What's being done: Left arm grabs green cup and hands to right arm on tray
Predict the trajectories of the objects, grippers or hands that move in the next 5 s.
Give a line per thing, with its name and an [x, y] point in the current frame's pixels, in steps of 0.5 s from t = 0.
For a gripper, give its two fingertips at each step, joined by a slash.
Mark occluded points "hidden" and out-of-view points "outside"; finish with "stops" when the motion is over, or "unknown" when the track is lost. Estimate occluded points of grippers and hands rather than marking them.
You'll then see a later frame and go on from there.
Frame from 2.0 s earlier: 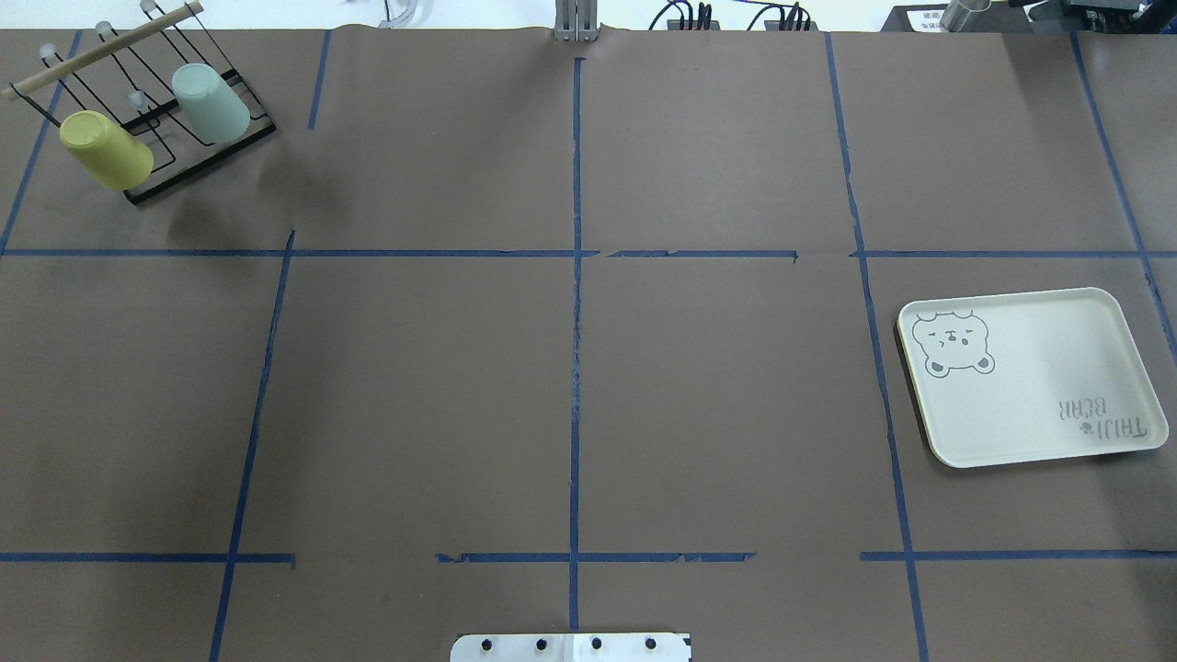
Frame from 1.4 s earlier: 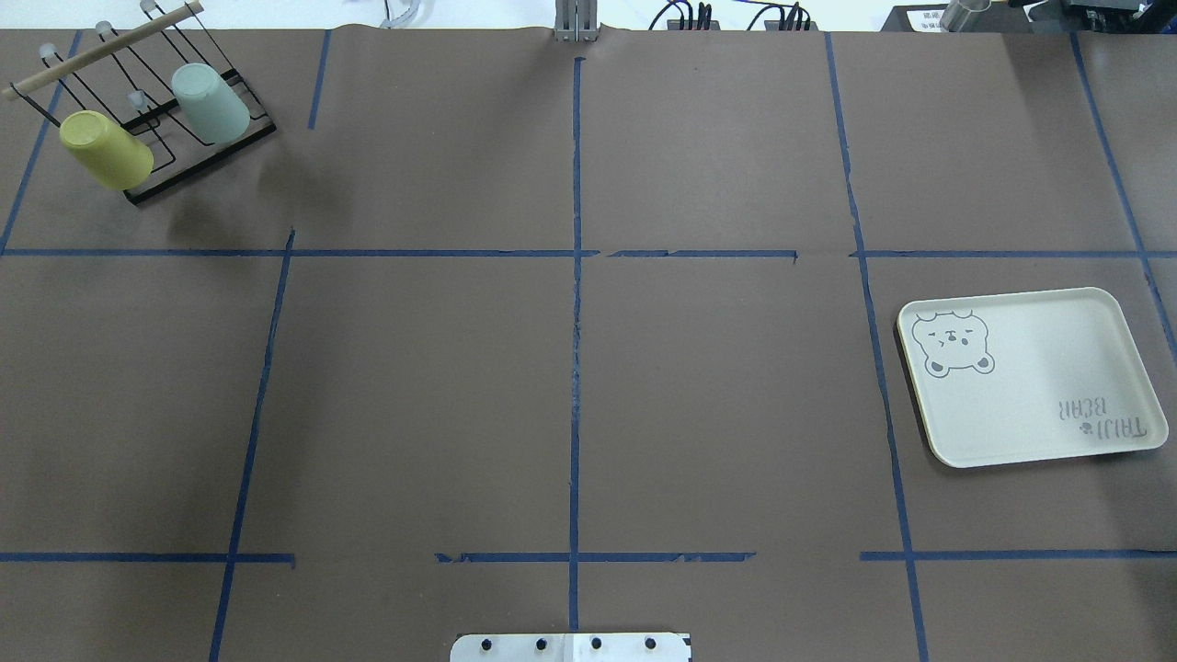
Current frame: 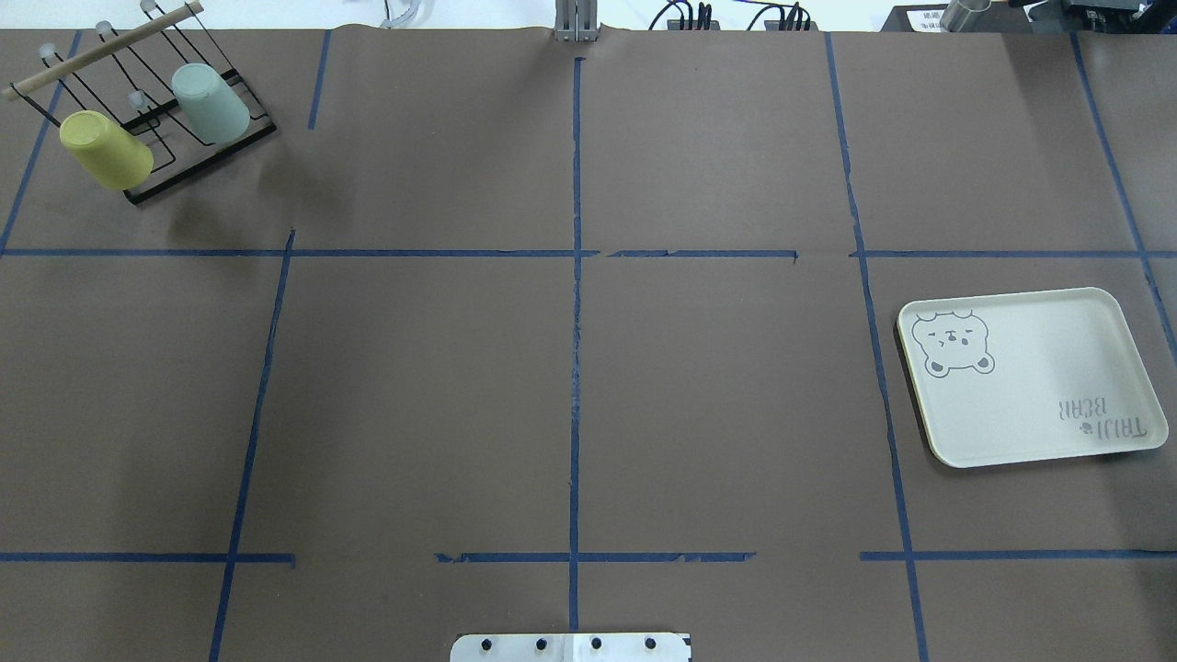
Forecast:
pale green cup: [210, 103] [210, 103] [210, 103] [210, 103] [210, 103] [210, 103] [210, 103] [210, 103] [209, 100] [207, 95] [171, 72]
robot's left gripper: outside outside/[21, 245] [75, 169]/[133, 202] [115, 119]/[172, 156] [140, 75]/[198, 115] [160, 69]/[220, 102] [169, 71]/[228, 103] [180, 82]/[238, 114] [189, 82]/[242, 112] [187, 74]/[229, 97] [142, 45]/[190, 69]

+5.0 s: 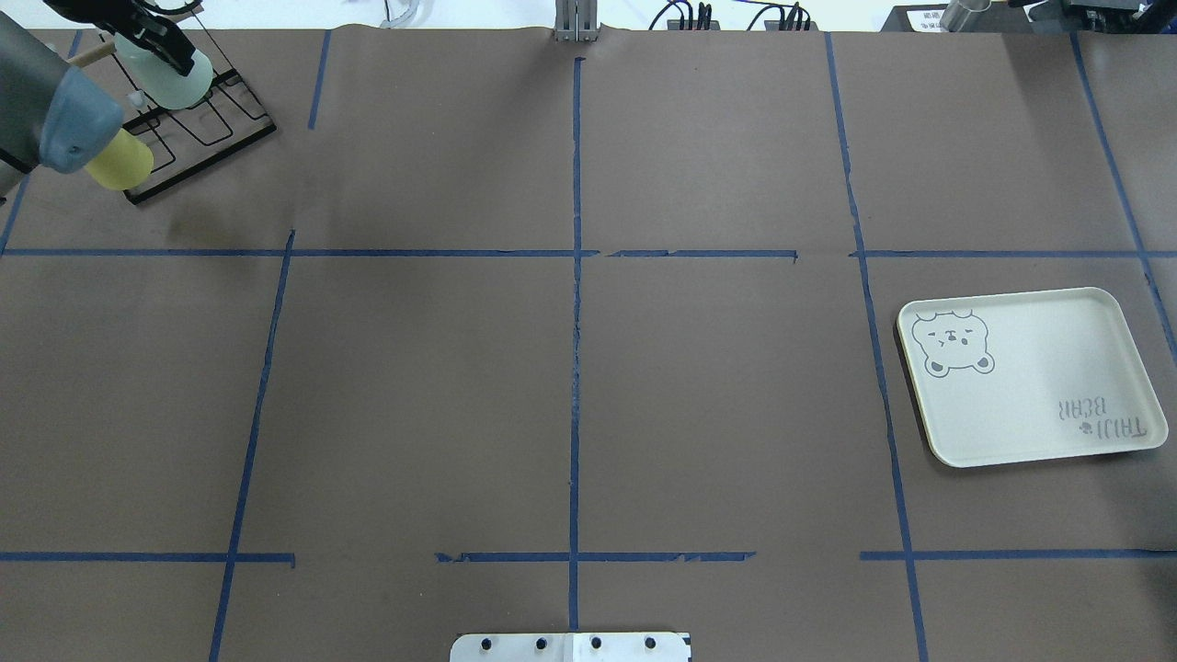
pale green cup: [167, 70] [183, 87] [263, 152] [381, 212] [465, 247] [497, 263] [516, 275] [529, 279] [524, 267] [514, 270] [531, 307]
robot's left gripper: [138, 42]/[187, 67] [115, 42]/[170, 64] [217, 127]/[273, 129] [352, 212]/[404, 194] [445, 264]/[486, 224] [488, 267]/[515, 215] [493, 277]/[504, 216] [521, 324]/[529, 257] [521, 305]/[517, 232] [510, 306]/[504, 232] [529, 353]/[526, 276]
robot's right gripper: outside outside [1157, 360]/outside [1009, 320]/[1059, 314] [898, 305]/[948, 309] [808, 306]/[856, 324] [761, 294]/[790, 332] [686, 252]/[697, 307] [639, 211]/[645, 271] [618, 200]/[624, 260] [608, 217]/[613, 274]

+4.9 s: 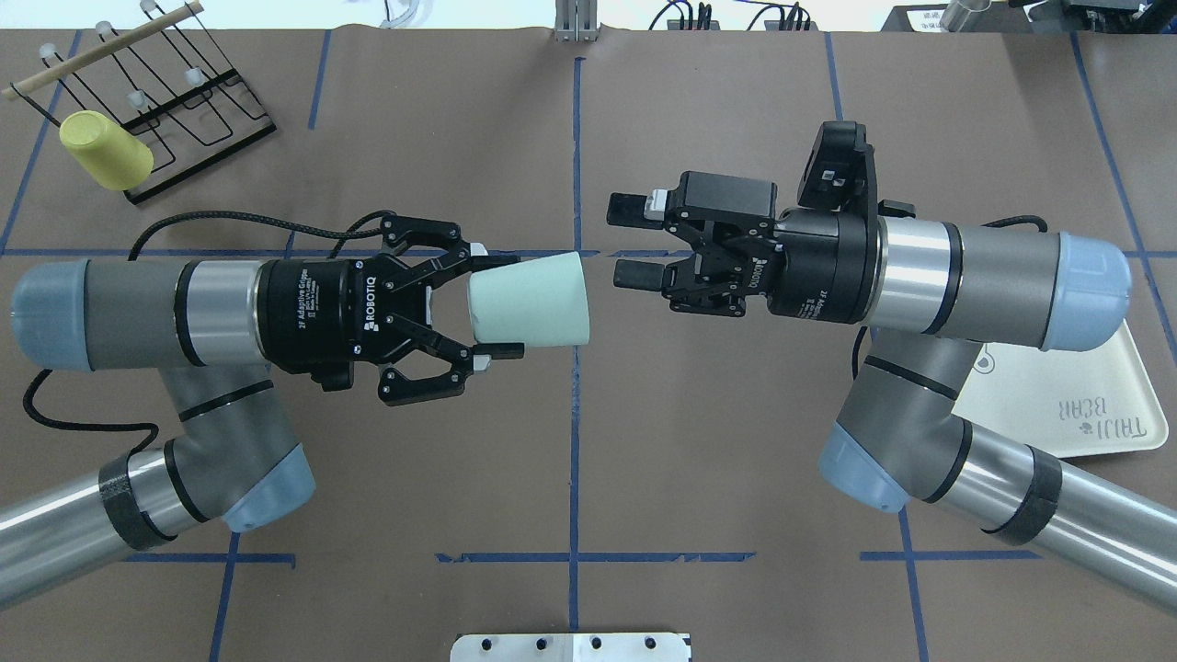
pale green cup: [528, 302] [542, 330] [552, 346] [557, 351] [557, 348] [570, 340] [635, 331] [715, 319] [837, 299] [960, 280] [1067, 279]
robot's left gripper: [525, 345]/[522, 269] [538, 374]/[537, 297] [548, 391]/[547, 314] [553, 395]/[553, 317] [552, 395]/[552, 317] [538, 411]/[538, 303] [524, 409]/[524, 303] [510, 404]/[509, 299] [490, 368]/[488, 264] [442, 310]/[456, 220] [400, 260]/[431, 187]
robot's right gripper: [609, 211]/[615, 269] [599, 251]/[605, 303] [588, 279]/[596, 325] [573, 304]/[580, 330] [570, 319]/[571, 323] [570, 321]/[570, 323] [601, 310]/[601, 312] [737, 287]/[737, 288] [902, 217]/[903, 218] [1011, 200]/[1013, 201] [1042, 278]/[1044, 278]

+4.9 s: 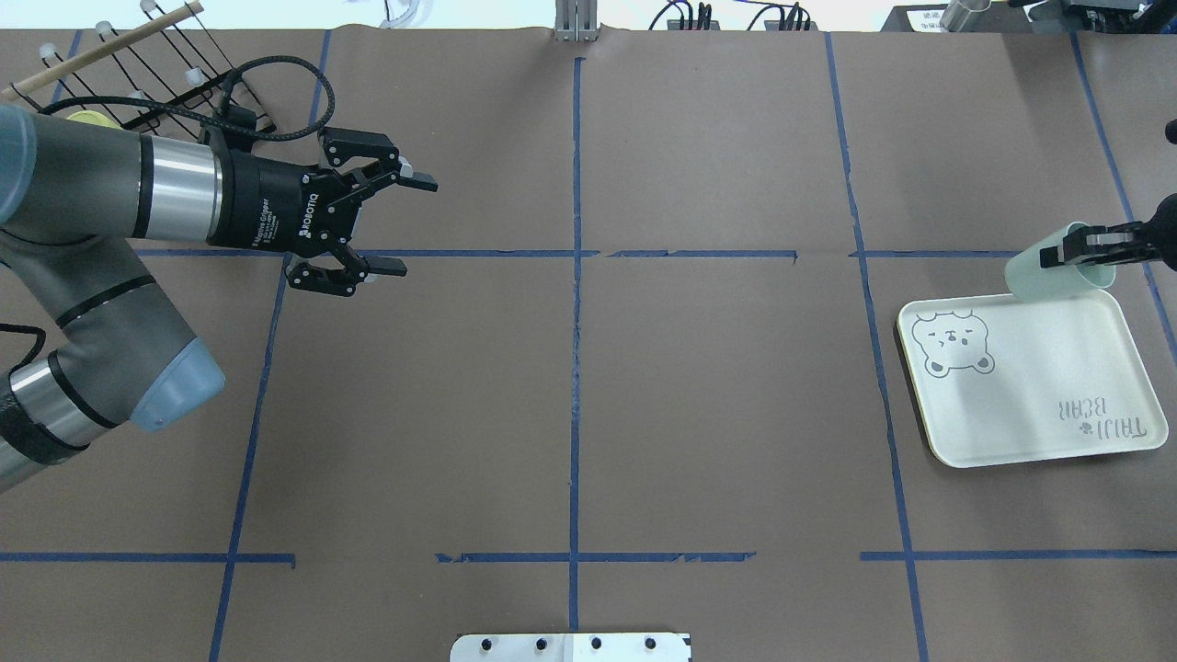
pale green cup: [1059, 265] [1100, 343] [1084, 349] [1058, 346] [1051, 349] stops
robot's left gripper: [407, 264]/[435, 188] [381, 249]/[420, 187] [356, 241]/[401, 185] [355, 241]/[400, 185] [353, 240]/[398, 184] [298, 237]/[348, 185] [99, 258]/[164, 245] outside outside outside outside
robot's right gripper: [1041, 262]/[1043, 262] [1074, 347]/[1077, 346] [1055, 349]/[1057, 349] [1027, 346]/[1030, 345] [1013, 347]/[1040, 340] [1046, 324]/[1112, 307] [1139, 289]/outside outside outside outside outside

